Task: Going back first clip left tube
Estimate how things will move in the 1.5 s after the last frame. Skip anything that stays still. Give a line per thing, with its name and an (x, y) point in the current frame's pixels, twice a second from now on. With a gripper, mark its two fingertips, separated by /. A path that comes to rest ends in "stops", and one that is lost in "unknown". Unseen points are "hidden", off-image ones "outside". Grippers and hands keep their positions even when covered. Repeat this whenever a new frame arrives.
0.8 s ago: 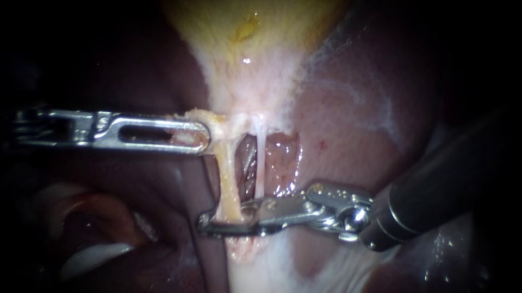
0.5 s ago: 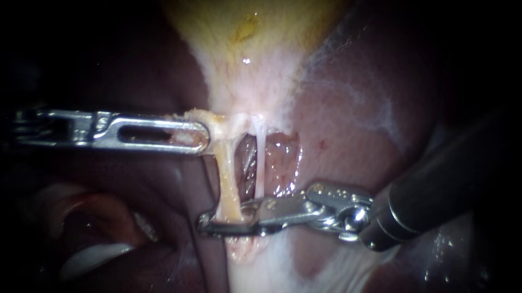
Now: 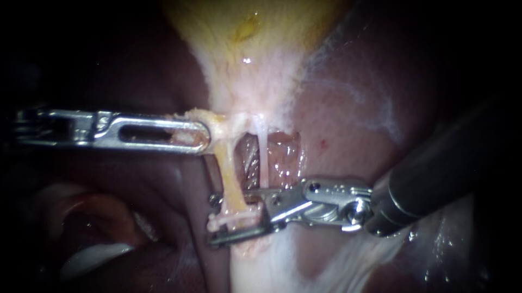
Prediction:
right gripper: (211, 199)/(210, 241) (251, 178)/(252, 224) (298, 154)/(301, 205) (320, 144)/(324, 197)

